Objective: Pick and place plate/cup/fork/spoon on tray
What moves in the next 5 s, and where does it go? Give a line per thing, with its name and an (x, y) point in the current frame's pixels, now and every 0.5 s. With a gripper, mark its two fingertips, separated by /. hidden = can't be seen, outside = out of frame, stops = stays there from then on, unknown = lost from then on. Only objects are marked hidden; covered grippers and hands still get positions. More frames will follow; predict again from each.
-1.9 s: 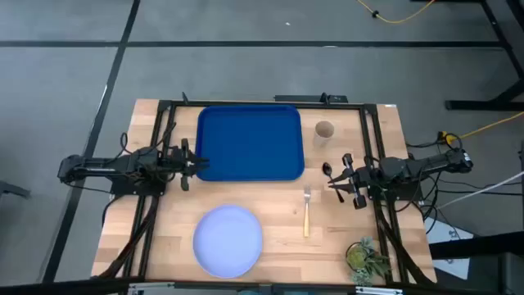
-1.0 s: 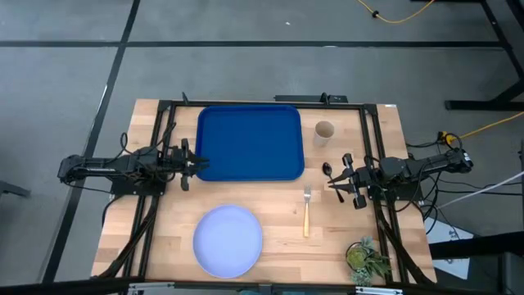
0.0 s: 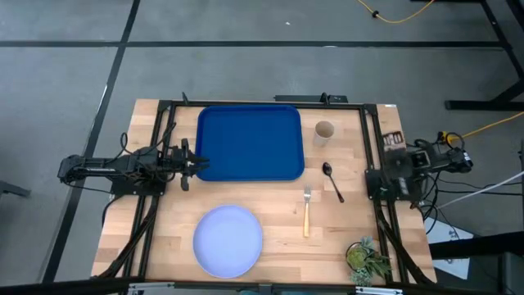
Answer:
paper cup: (323, 134) (323, 134) (323, 134) (323, 134) (323, 134) (323, 134) (323, 134) (323, 134) (323, 134) (323, 133) (315, 124)
robot's right gripper: (387, 160)/(386, 155) (342, 132)/(345, 129) (335, 138)/(335, 134) (328, 136)/(328, 133) (331, 140)/(330, 137) (330, 140)/(330, 137) (327, 143)/(327, 140) (325, 139)/(324, 136) (327, 139)/(327, 136) (327, 140)/(327, 137) (323, 133)/(323, 133)

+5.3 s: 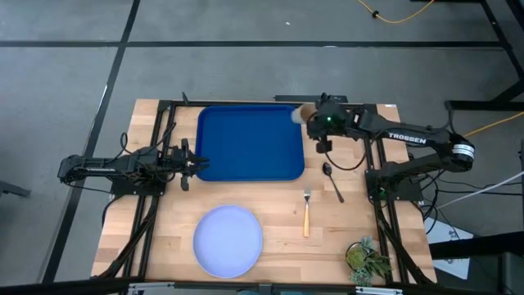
paper cup: (304, 114) hidden (287, 119) stops
robot's right gripper: (306, 124)/(306, 124) (290, 123)/(290, 123) (289, 124)/(289, 122) (289, 126)/(288, 125) (291, 128)/(290, 126) (290, 127)/(290, 126) (290, 129)/(289, 125) (289, 129)/(289, 125) (289, 123)/(289, 118) (301, 137)/(301, 132) (326, 174)/(327, 170)

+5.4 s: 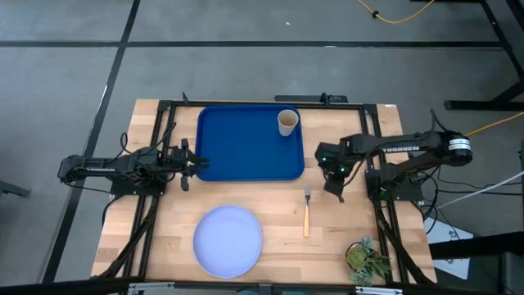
lavender plate: (228, 241) (228, 241) (228, 241) (228, 241) (228, 241) (227, 241) (227, 241) (224, 247) (233, 216) (244, 165) (242, 145)
robot's left gripper: (210, 160)/(211, 164) (210, 160)/(211, 164) (200, 144)/(199, 147) (208, 181)/(205, 185) (217, 205)/(217, 209) (213, 207)/(214, 210) (213, 208)/(214, 212) (215, 211)/(216, 212) (232, 181)/(232, 182) (232, 116)/(232, 116) (225, 121)/(225, 121)
robot's right gripper: (331, 184)/(332, 181) (307, 206)/(305, 201) (306, 219)/(304, 215) (306, 219)/(304, 215) (308, 220)/(306, 215) stops

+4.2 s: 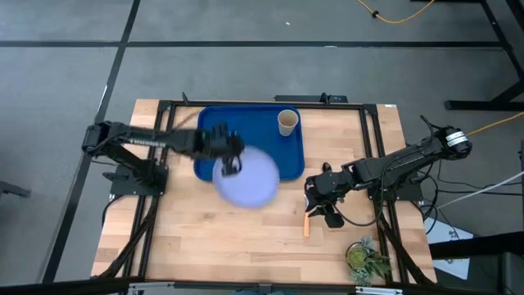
lavender plate: (246, 176) (244, 157) (240, 143) (238, 141) stops
robot's left gripper: (236, 147)/(236, 147) (225, 115)/(225, 115) (223, 120)/(223, 121) (220, 118)/(220, 120) (217, 119)/(218, 121) (219, 120)/(221, 123) (208, 147)/(209, 150) (209, 173)/(209, 176) (210, 171)/(210, 175) (205, 166)/(205, 169) (209, 165)/(208, 168)
robot's right gripper: (309, 217)/(307, 212) (310, 217)/(308, 212) (310, 217)/(308, 212) (310, 217)/(308, 212) (310, 217)/(308, 212) (310, 217)/(308, 212) (326, 208)/(326, 203) (324, 206)/(324, 201) (320, 207)/(320, 202) stops

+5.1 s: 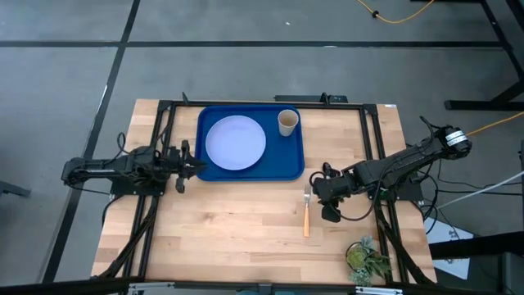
black spoon: (332, 181) (332, 181) (332, 181) (332, 181) (332, 181) (332, 181) (335, 180) (332, 177) (304, 144) (282, 158) (286, 154)
robot's right gripper: (319, 203)/(319, 199) (319, 203)/(319, 199) (316, 198)/(317, 194) (333, 182)/(337, 180) (337, 182)/(341, 180) (333, 183)/(336, 181) (334, 181)/(335, 180) (332, 179)/(332, 179) (303, 146)/(303, 146) (282, 160)/(282, 160) (287, 156)/(287, 156)

